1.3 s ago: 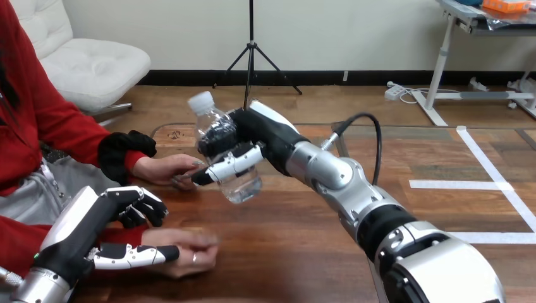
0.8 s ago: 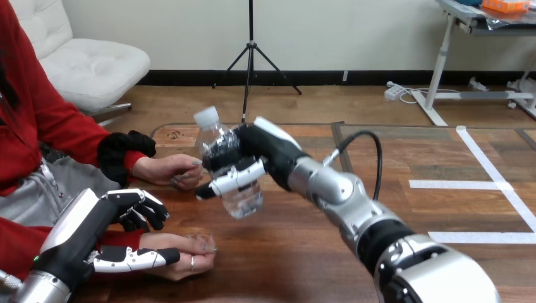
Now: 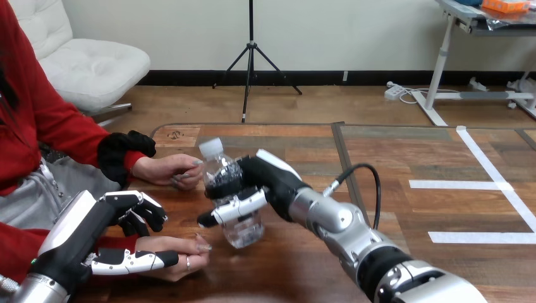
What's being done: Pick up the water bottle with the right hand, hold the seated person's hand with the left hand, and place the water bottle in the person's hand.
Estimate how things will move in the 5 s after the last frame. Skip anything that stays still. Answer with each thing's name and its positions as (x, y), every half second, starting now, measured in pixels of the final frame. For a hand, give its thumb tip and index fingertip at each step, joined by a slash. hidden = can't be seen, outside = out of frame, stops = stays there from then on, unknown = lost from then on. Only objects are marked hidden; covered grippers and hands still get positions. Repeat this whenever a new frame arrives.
clear plastic water bottle: (231, 195) (230, 201) (229, 207) (229, 213) (228, 216) stops
left robot hand: (178, 258)/(167, 218) (179, 257)/(168, 218) (181, 257)/(169, 217) (183, 256)/(171, 217) (183, 256)/(171, 218) (183, 256)/(171, 218) (183, 256)/(171, 218) (183, 259)/(171, 220) (182, 262)/(171, 223) (166, 273)/(157, 222) (161, 277)/(154, 216)
right robot hand: (198, 221)/(205, 192) (197, 227)/(204, 198) (197, 233)/(203, 204) (196, 239)/(202, 210) (196, 243)/(202, 213) (196, 246)/(202, 216) (196, 246)/(202, 216) (195, 247)/(201, 217) (194, 249)/(199, 218) (193, 246)/(198, 217) (193, 243)/(198, 214)
person's right hand with ring (left in image): (204, 239)/(211, 248) (200, 237)/(209, 247) (197, 236)/(207, 247) (194, 235)/(204, 247) (195, 234)/(205, 245) (195, 234)/(206, 243) (195, 232)/(206, 242) (194, 231)/(205, 240) (193, 230)/(204, 237) (188, 222)/(200, 226) (186, 221)/(198, 225)

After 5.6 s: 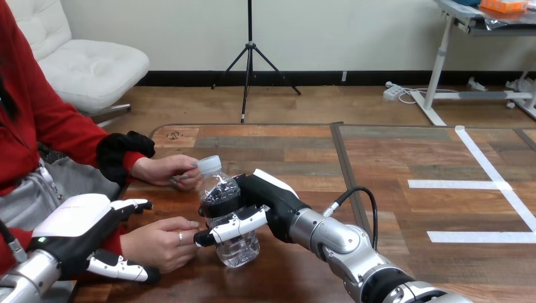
clear plastic water bottle: (227, 213) (226, 211) (227, 207) (227, 203) (226, 201) (226, 199) (227, 198) (228, 195) (229, 193) (232, 191) (235, 191)
left robot hand: (159, 275)/(152, 206) (154, 266)/(144, 196) (145, 255)/(136, 198) (136, 246)/(130, 201) (134, 243)/(129, 200) (132, 241)/(127, 200) (132, 241)/(126, 200) (136, 241)/(128, 200) (141, 239)/(132, 199) (145, 236)/(134, 196) (149, 236)/(137, 194)
right robot hand: (194, 239)/(199, 211) (194, 237)/(199, 207) (194, 233)/(198, 204) (194, 229)/(198, 200) (193, 226)/(198, 198) (193, 224)/(198, 196) (194, 222)/(199, 194) (195, 219)/(200, 192) (195, 216)/(201, 189) (198, 213)/(205, 187) (200, 213)/(209, 187)
person's right hand with ring (left in image): (188, 221)/(201, 225) (192, 219)/(205, 227) (193, 216)/(206, 226) (193, 214)/(206, 223) (193, 211)/(206, 220) (192, 209)/(206, 216) (192, 208)/(206, 213) (192, 208)/(205, 214) (192, 207)/(205, 214) (194, 206)/(206, 217) (196, 199)/(209, 207)

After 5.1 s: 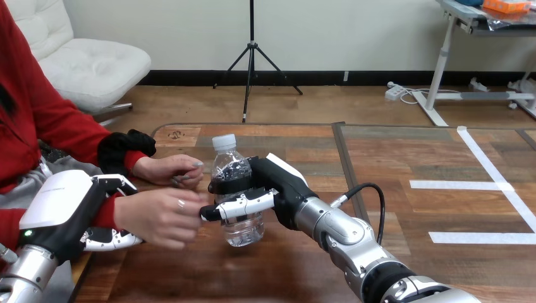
left robot hand: (150, 236)/(138, 194) (158, 234)/(143, 187) (167, 232)/(152, 185) (173, 229)/(159, 182) (180, 228)/(167, 181) (188, 228)/(175, 180) (190, 227)/(178, 179) (193, 226)/(181, 179) stops
person's right hand with ring (left in image): (197, 195)/(210, 200) (184, 157)/(202, 166) (194, 144)/(224, 166) (203, 146)/(235, 159) (210, 147)/(247, 157) (215, 153)/(253, 157) (215, 154)/(250, 158) (215, 155)/(247, 159) stops

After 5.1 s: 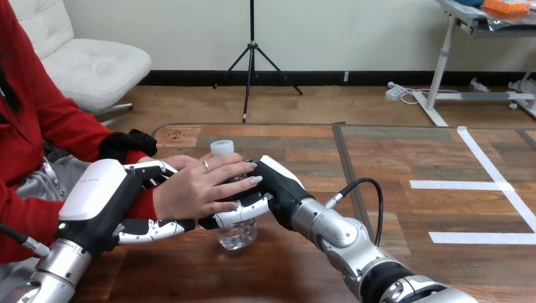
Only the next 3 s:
clear plastic water bottle: (230, 195) (228, 194) (225, 193) (223, 188) (220, 185) (218, 183) (216, 181)
left robot hand: (195, 224)/(182, 177) (195, 223)/(181, 176) (194, 223)/(179, 175) (194, 221)/(175, 172) (193, 221)/(173, 171) stops
right robot hand: (198, 223)/(206, 188) (196, 221)/(206, 187) (195, 220)/(205, 187) (193, 215)/(202, 186) (202, 207)/(203, 186) (213, 198)/(205, 186) (222, 191)/(206, 186)
person's right hand with ring (left in image): (213, 153)/(244, 157) (211, 151)/(242, 157) (209, 151)/(240, 157) (204, 146)/(236, 151) (200, 146)/(233, 148) (197, 146)/(230, 146) (195, 146)/(227, 144)

